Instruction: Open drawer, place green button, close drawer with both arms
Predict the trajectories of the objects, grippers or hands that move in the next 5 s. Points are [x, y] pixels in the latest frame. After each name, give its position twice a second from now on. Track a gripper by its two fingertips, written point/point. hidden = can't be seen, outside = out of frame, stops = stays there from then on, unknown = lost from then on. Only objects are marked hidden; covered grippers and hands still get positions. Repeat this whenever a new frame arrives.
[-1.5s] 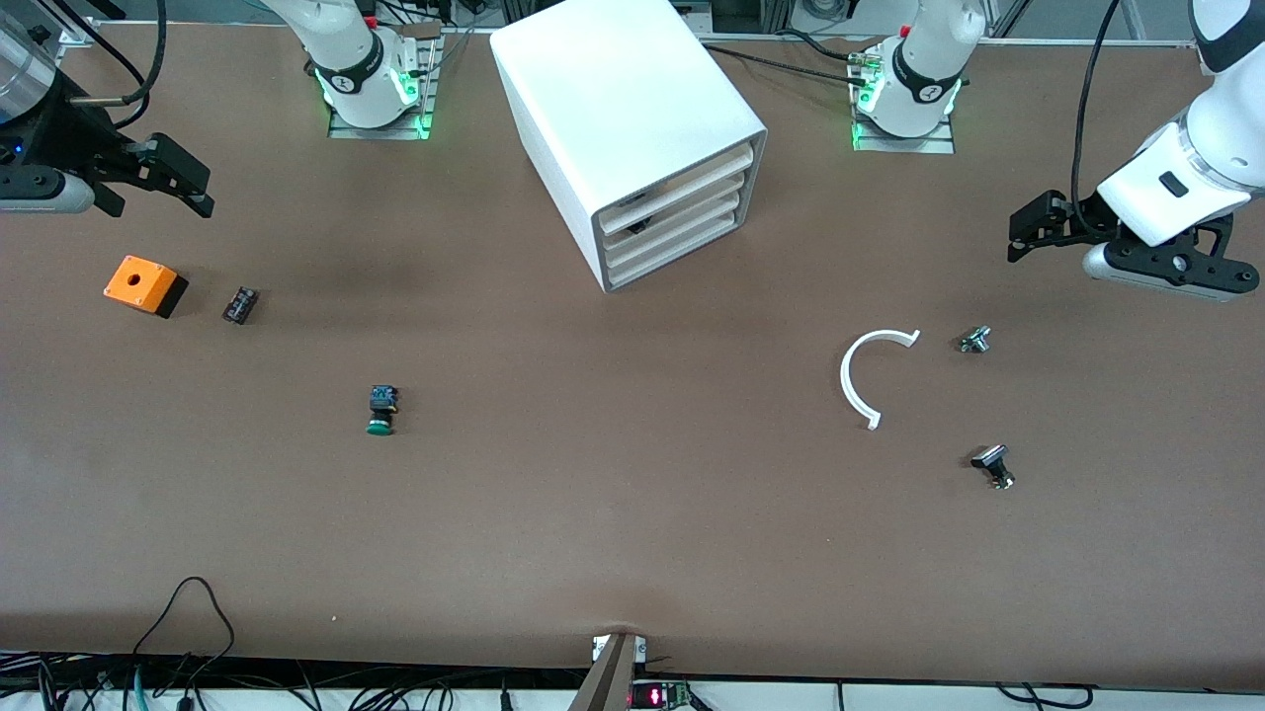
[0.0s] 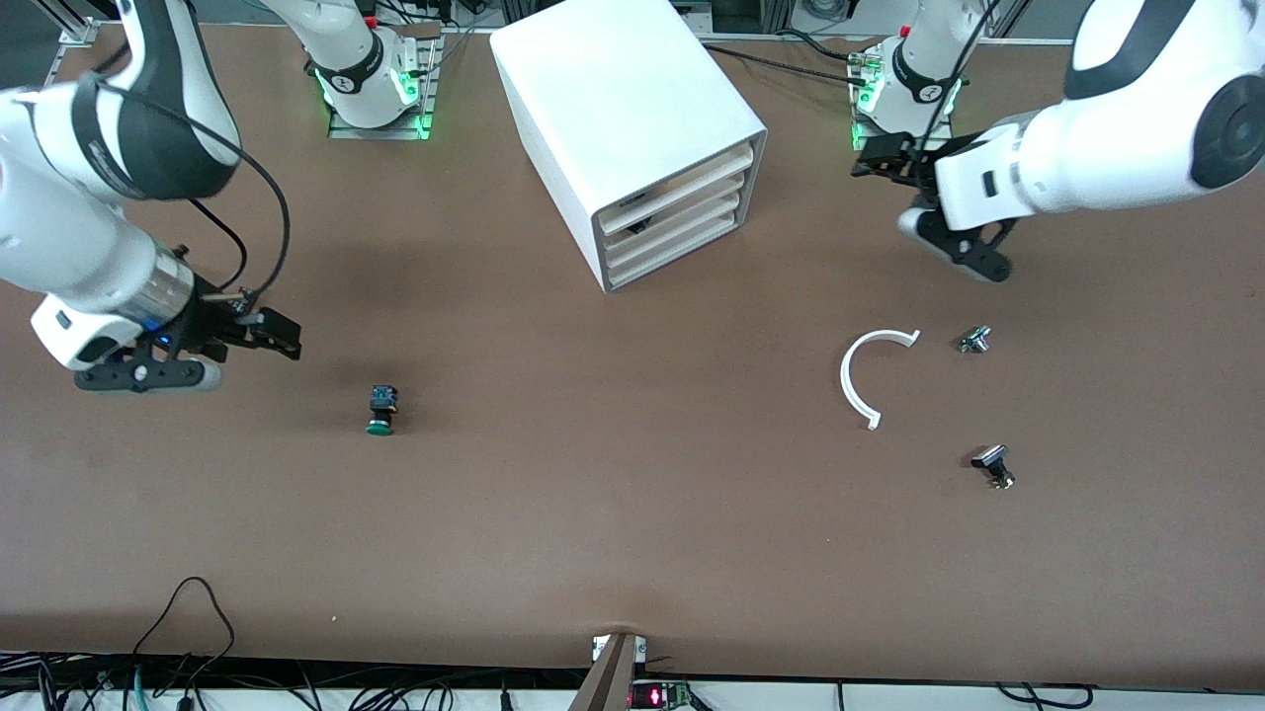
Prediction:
green push button: [382, 409] [382, 409] [382, 409] [382, 409] [382, 409] [384, 410] [389, 419] [426, 422] [485, 419] [544, 397] [601, 359]
white drawer: [648, 205] [648, 205] [648, 205] [648, 205] [648, 205] [648, 205] [651, 208] [664, 224] [686, 249] [696, 261] [696, 261]
robot's left gripper: [858, 170]/[912, 204] [787, 215]/[816, 253] [750, 262]/[763, 296] [716, 246]/[721, 272] [691, 228]/[696, 249] [679, 220]/[684, 235] [677, 222]/[678, 225] [694, 247]/[695, 250] [719, 279]/[720, 282] [738, 284]/[744, 304] [783, 274]/[807, 307]
robot's right gripper: [224, 354]/[292, 351] [290, 380]/[350, 376] [333, 390]/[387, 383] [348, 398]/[399, 391] [359, 402]/[408, 396] [372, 402]/[396, 399] [376, 412]/[398, 408] [401, 421]/[426, 418] [470, 411]/[496, 408] [545, 389]/[572, 386] [621, 352]/[648, 348]

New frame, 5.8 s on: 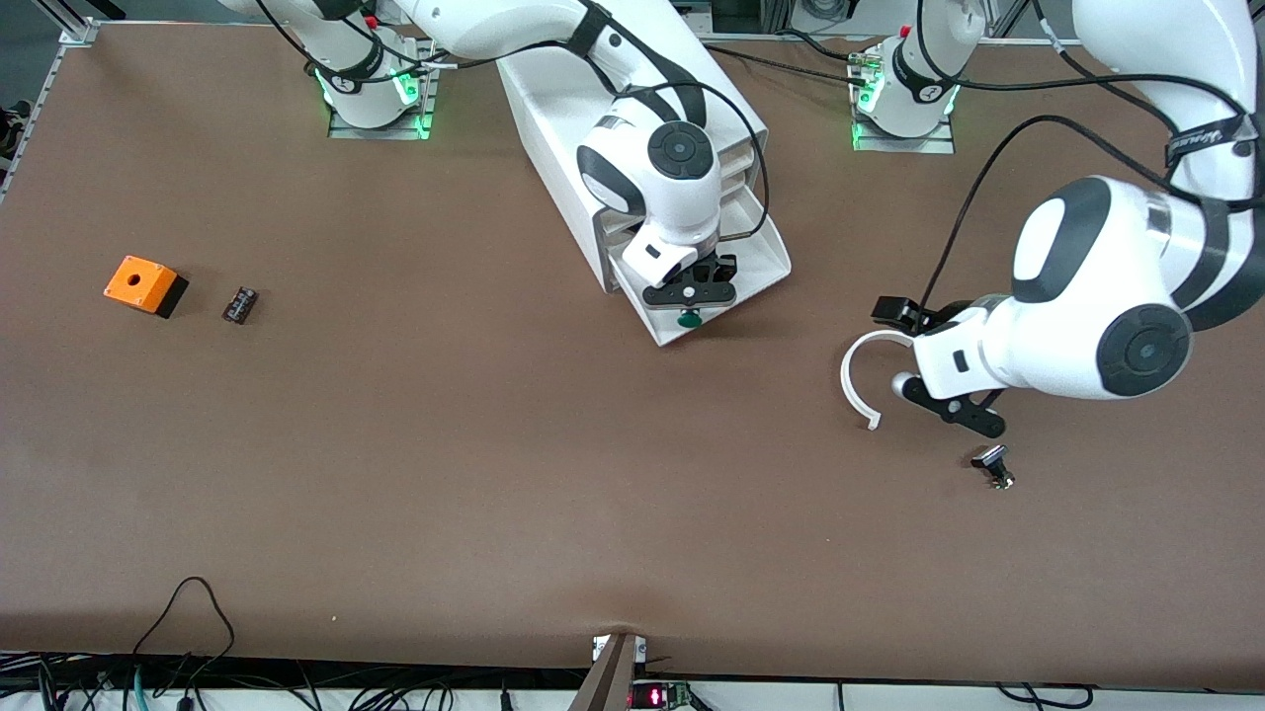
green push button: [690, 300] [693, 297] [697, 293] [698, 292] [698, 292] [698, 292] [698, 292] [698, 292] [698, 292] [692, 287] [675, 264]
white drawer: [696, 261] [696, 261] [696, 261] [696, 261] [696, 261] [696, 261] [696, 261] [696, 261] [696, 261] [690, 255] [672, 234]
robot's left gripper: [880, 316]/[937, 344] [958, 346]/[1027, 370] [974, 352]/[1046, 372] [961, 358]/[1033, 361] [952, 374]/[1023, 366] [855, 417]/[913, 387] [786, 404]/[840, 377] [755, 366]/[802, 340] [729, 332]/[777, 309] [714, 320]/[760, 298] [683, 289]/[729, 268]
robot's right gripper: [676, 295]/[700, 294] [685, 282]/[708, 282] [672, 282]/[727, 282] [581, 350]/[644, 354] [440, 362]/[510, 373] [300, 361]/[373, 373] [210, 316]/[283, 327] [159, 236]/[234, 248] [154, 216]/[230, 227] [164, 222]/[239, 228] [164, 221]/[240, 227]

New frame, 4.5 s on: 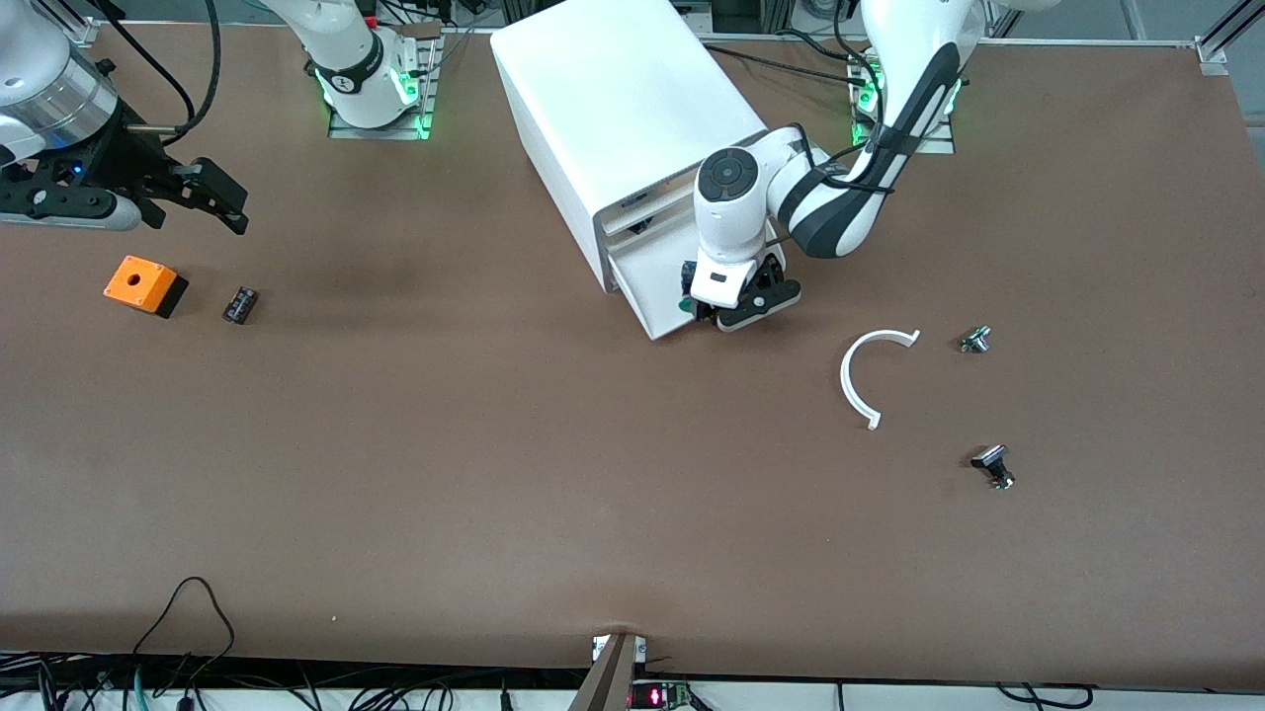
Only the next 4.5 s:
green push button: [692, 286] [674, 263] [655, 240] [644, 229] stops
white drawer: [690, 255] [671, 232] [654, 211] stops
robot's left gripper: [712, 318]/[759, 297] [682, 288]/[728, 267] [663, 268]/[707, 245] [653, 258]/[696, 234] [669, 257]/[715, 236] [735, 287]/[792, 269] [860, 326]/[931, 325] [967, 292]/[1041, 302] [1040, 267]/[1116, 275] [1041, 263]/[1117, 274]
robot's right gripper: [164, 222]/[239, 228] [165, 221]/[240, 227] [159, 222]/[234, 228] [132, 222]/[207, 230] [118, 224]/[197, 226] [109, 222]/[189, 225] stops

